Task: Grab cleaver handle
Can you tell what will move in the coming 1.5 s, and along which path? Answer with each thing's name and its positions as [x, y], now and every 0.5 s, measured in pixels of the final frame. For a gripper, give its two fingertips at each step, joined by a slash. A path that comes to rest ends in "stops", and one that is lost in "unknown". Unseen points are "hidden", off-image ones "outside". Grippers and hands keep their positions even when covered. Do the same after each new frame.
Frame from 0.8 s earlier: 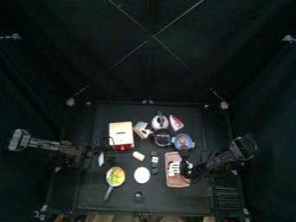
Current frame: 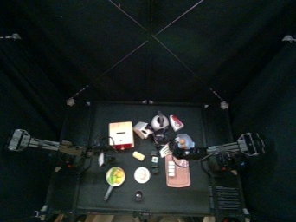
white slotted spatula: [168, 148] [158, 141] [155, 139] [153, 138]
right gripper: [159, 148]/[158, 144] [149, 142]/[148, 137] [146, 139]/[145, 135] [145, 138]/[144, 133]

